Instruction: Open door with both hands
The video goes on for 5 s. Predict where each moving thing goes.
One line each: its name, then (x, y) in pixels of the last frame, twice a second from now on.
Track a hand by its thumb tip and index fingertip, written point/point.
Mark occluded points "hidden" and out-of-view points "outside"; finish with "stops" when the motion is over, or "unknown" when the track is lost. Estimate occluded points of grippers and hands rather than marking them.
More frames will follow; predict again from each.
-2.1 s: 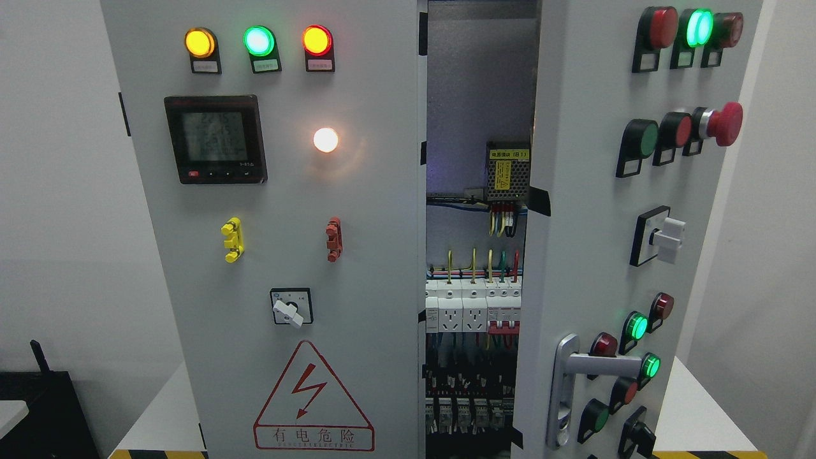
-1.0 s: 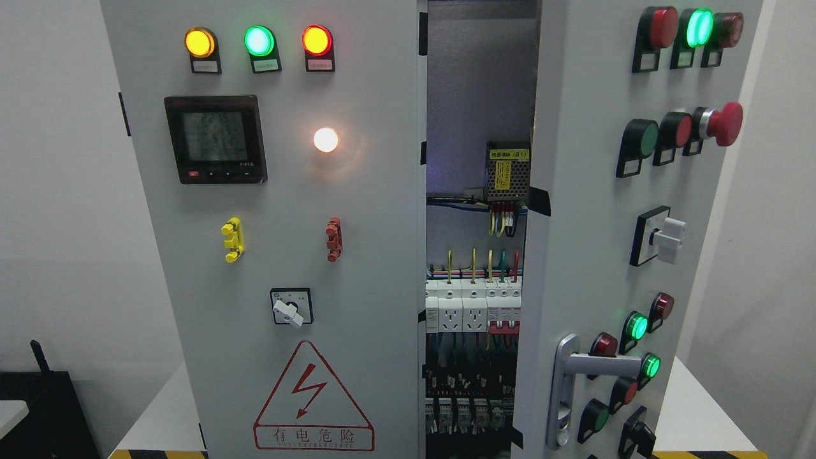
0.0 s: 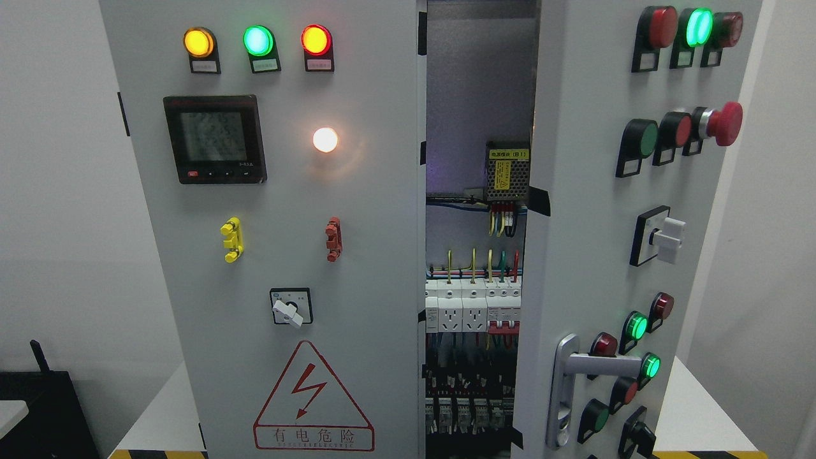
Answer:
left hand: outside outside outside outside outside outside (0, 392)/(84, 396) (9, 321)/(146, 331) (59, 267)/(202, 282) (117, 237)/(251, 265) (177, 234)/(298, 270)

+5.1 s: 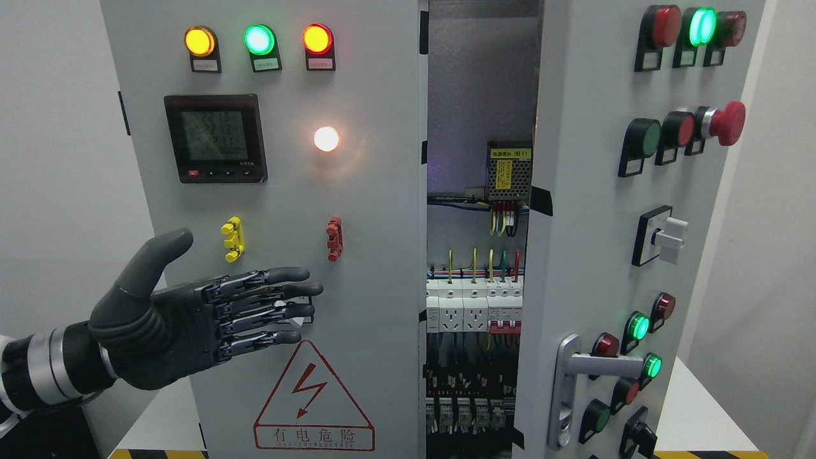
grey cabinet door with handle and buttons: (632, 224) (632, 224) (632, 224) (632, 224) (632, 224) (640, 225) (668, 227) (708, 228) (737, 233) (750, 241) (757, 246)
left hand: (190, 235)/(309, 273) (221, 210)/(340, 252) (280, 161)/(398, 213) (379, 134)/(488, 193) (456, 127)/(558, 191) (506, 133)/(602, 202) (553, 138)/(648, 213) (604, 142)/(701, 222) (667, 151)/(764, 238) (752, 173)/(814, 266) (810, 193)/(815, 288)

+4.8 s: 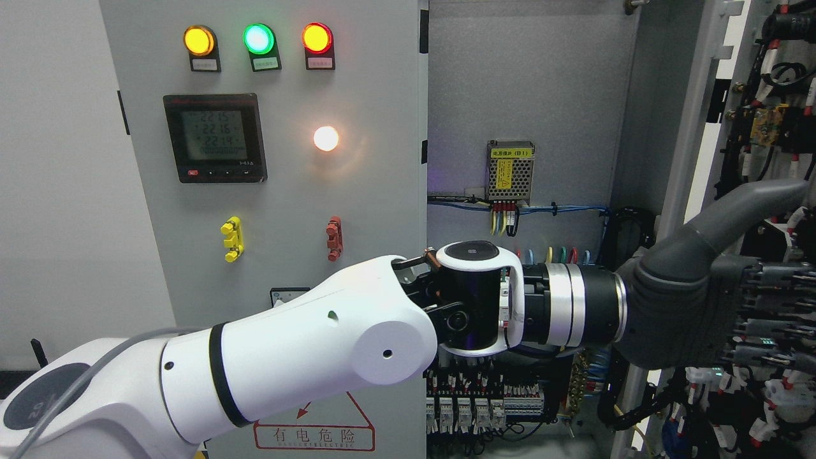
left hand: (807, 187)/(815, 282) (815, 202)/(815, 298) (815, 209)/(815, 304) (815, 212)/(815, 308) (800, 217)/(809, 310) (715, 234)/(771, 314) (589, 296)/(657, 361) (462, 371)/(522, 425) outside outside outside

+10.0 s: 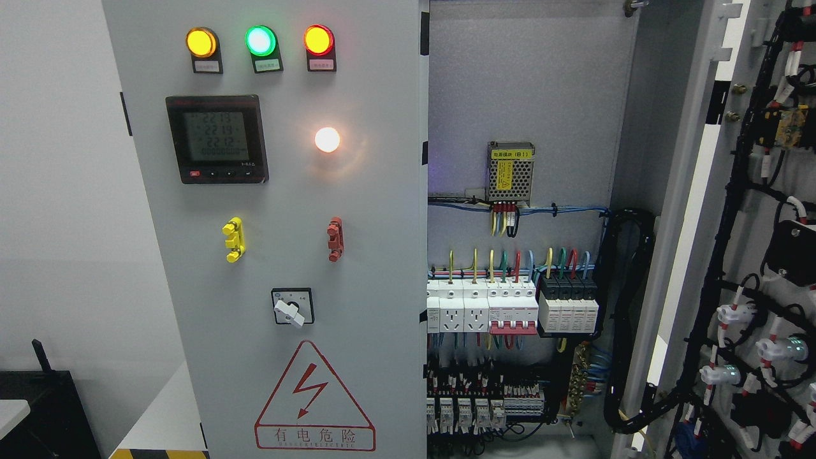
right hand: outside outside (498, 458)/(482, 425) (485, 425)/(469, 391) (471, 398)/(457, 369) (462, 385)/(447, 360) (456, 376)/(440, 354) (450, 367)/(432, 348) (446, 359)/(427, 342) (443, 354)/(423, 338) (440, 352)/(420, 335)

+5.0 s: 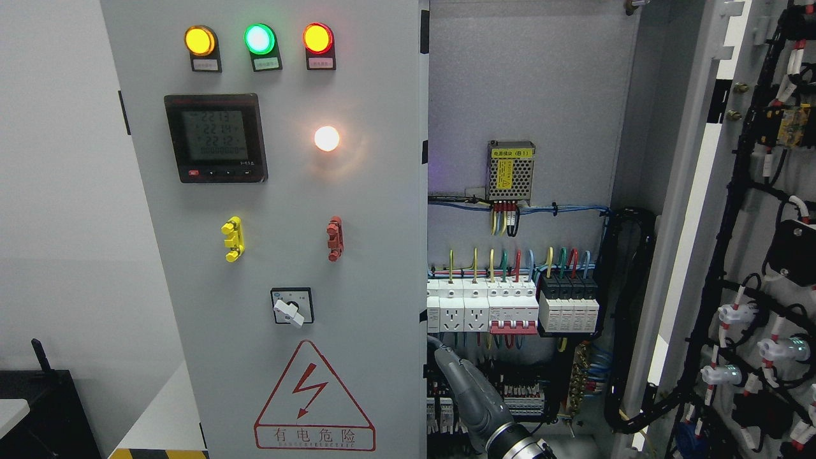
right hand: (440, 352)/(420, 335) (439, 348)/(417, 333) (436, 348)/(413, 334) (433, 348)/(409, 335) (430, 346)/(404, 335) (429, 343)/(401, 335) stops

